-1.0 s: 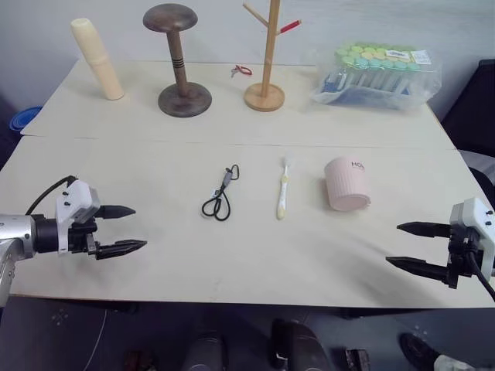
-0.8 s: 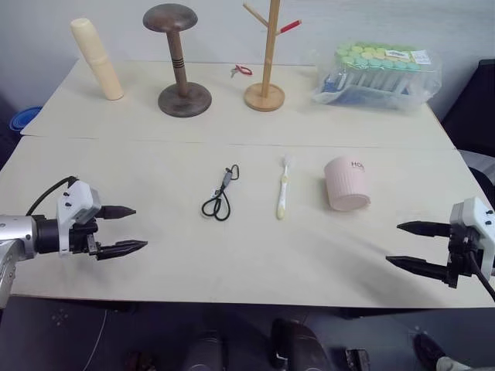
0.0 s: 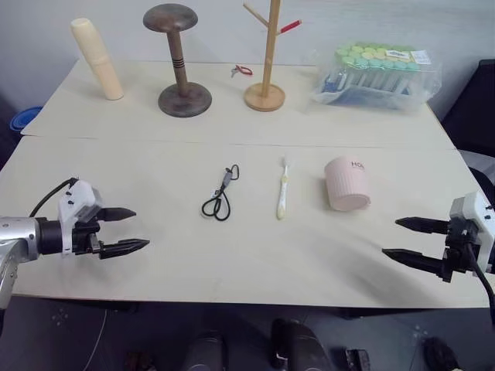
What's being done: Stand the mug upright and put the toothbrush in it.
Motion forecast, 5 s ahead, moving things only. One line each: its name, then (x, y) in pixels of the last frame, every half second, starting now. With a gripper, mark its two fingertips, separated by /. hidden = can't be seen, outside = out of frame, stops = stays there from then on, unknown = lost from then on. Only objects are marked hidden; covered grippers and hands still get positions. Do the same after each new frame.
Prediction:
black-handled scissors: (220, 195) (221, 195) (222, 195) (164, 197) (92, 200) (77, 206) (77, 206) (79, 206) (78, 207) (71, 212) (64, 216)
pink mug: (347, 184) (348, 184) (350, 185) (349, 184) (347, 184) (338, 181) (339, 181) (336, 181) (339, 186) (310, 163) (212, 166)
white and yellow toothbrush: (284, 188) (285, 188) (285, 188) (285, 188) (284, 188) (275, 186) (276, 186) (277, 186) (276, 185) (271, 185) hidden
left gripper: (137, 214)/(150, 241) (186, 196)/(193, 213) (234, 178)/(237, 185) (175, 184)/(179, 190) (101, 188)/(106, 196) (97, 194)/(99, 200) (181, 164)/(187, 196) (230, 161)/(234, 201) (237, 158)/(243, 198) (217, 151)/(228, 184) (146, 145)/(167, 169)
right gripper: (394, 222)/(381, 250) (362, 199)/(343, 232) (330, 177)/(304, 213) (319, 180)/(296, 218) (304, 185)/(285, 226) (308, 182)/(291, 218) (377, 158)/(349, 168) (363, 177)/(353, 182) (356, 182)/(355, 187) (333, 157)/(329, 161) (234, 148)/(231, 153)

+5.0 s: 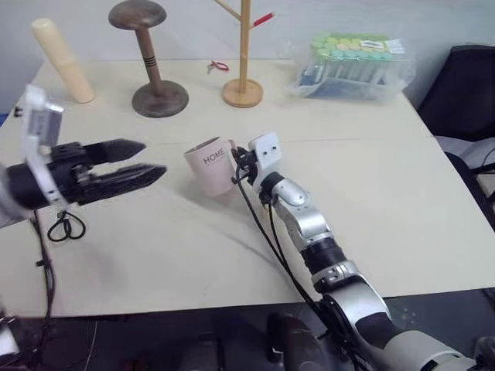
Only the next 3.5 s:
black-handled scissors: (64, 216) (60, 219) (65, 215) (67, 213) (67, 213) (61, 217) (58, 220) (73, 208)
pink mug: (212, 166) (220, 194) (219, 193) (220, 192) (220, 192) (215, 193) (212, 194) (225, 192)
white and yellow toothbrush: hidden hidden (269, 185) (272, 180) (275, 166) (226, 109) (203, 161) (218, 165)
left gripper: (146, 145)/(167, 169) (125, 162)/(148, 186) (151, 159)/(170, 186) (162, 158)/(179, 186) (162, 156)/(179, 184) (155, 151)/(175, 178) (147, 147)/(167, 173) (144, 157)/(160, 188)
right gripper: (234, 148)/(231, 153) (242, 164)/(234, 188) (269, 165)/(250, 177) (275, 172)/(258, 178) (275, 163)/(268, 166) (227, 106)/(220, 107) (210, 142)/(193, 148) (304, 165)/(299, 205)

